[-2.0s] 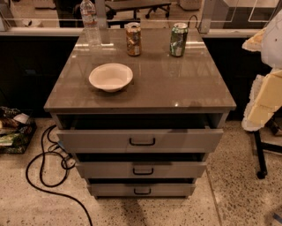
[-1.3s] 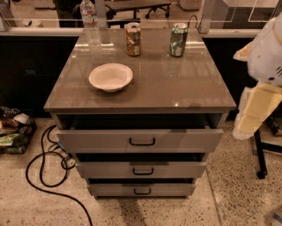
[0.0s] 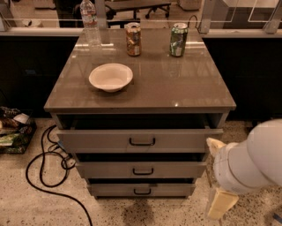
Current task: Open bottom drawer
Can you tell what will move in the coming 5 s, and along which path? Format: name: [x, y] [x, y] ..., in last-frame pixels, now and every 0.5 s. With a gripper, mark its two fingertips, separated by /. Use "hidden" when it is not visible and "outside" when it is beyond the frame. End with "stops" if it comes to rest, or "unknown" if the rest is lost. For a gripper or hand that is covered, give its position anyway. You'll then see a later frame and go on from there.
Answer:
white gripper with yellow fingers: [208, 140]/[212, 217] [198, 149]/[197, 220] [194, 150]/[193, 219] [178, 163]/[178, 224] [166, 175]/[168, 224] [162, 175]/[163, 224] [159, 174]/[159, 224] [159, 183]/[159, 224] [157, 196]/[156, 224] [154, 207]/[153, 224] [151, 204]/[150, 224]

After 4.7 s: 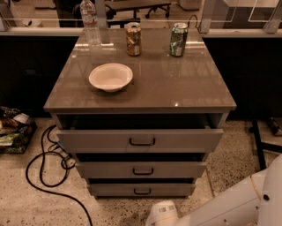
white gripper with yellow fingers: [153, 209]/[152, 224] [150, 202]/[149, 224] [149, 197]/[147, 224] [150, 194]/[146, 224] [152, 191]/[145, 224] [152, 189]/[143, 224] [148, 188]/[140, 224] [145, 188]/[137, 224] [143, 189]/[137, 224] [141, 190]/[137, 224] [139, 190]/[137, 224]

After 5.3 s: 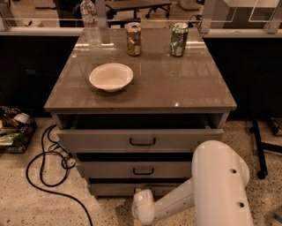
white gripper with yellow fingers: [138, 189]/[137, 224] [138, 188]/[139, 224] [139, 188]/[140, 224] [139, 187]/[139, 224] [139, 187]/[139, 224] [140, 192]/[140, 207] [141, 195]/[141, 198] stops

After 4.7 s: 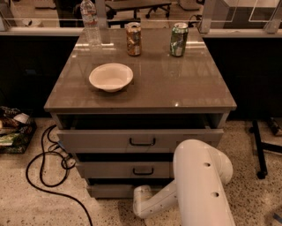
white gripper with yellow fingers: [141, 196]/[141, 198] [141, 196]/[141, 198] [141, 196]/[141, 198] [141, 194]/[141, 205] [141, 188]/[140, 224] [140, 186]/[139, 224] [139, 185]/[139, 224] [139, 186]/[139, 219] [139, 190]/[139, 205] [140, 193]/[140, 196] [139, 196]/[139, 199]

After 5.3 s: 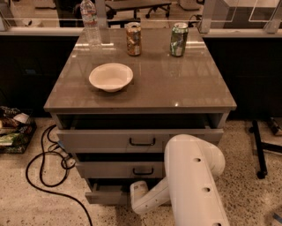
gray drawer with black handle: [141, 194] [141, 195] [141, 196] [141, 198] [141, 199] [141, 200] [141, 201] [141, 200] [141, 198] stops
white gripper with yellow fingers: [139, 200]/[139, 202] [139, 202]/[139, 204] [138, 203]/[138, 206] [138, 207]/[138, 210] [138, 209]/[138, 212] [138, 211]/[138, 214] [138, 213]/[138, 215] [138, 212]/[138, 215] [138, 211]/[138, 214] [137, 210]/[137, 212] [136, 207]/[136, 209]

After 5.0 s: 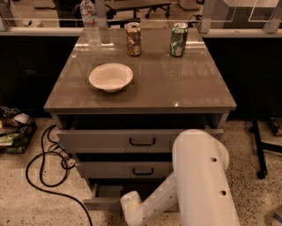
white gripper with yellow fingers: [136, 207]/[136, 209] [135, 204]/[135, 206] [135, 201]/[134, 204] [136, 199]/[135, 201] [140, 198]/[139, 200] [144, 197]/[144, 199] [146, 196]/[145, 199] [150, 192]/[149, 195] [156, 186]/[155, 188] stops

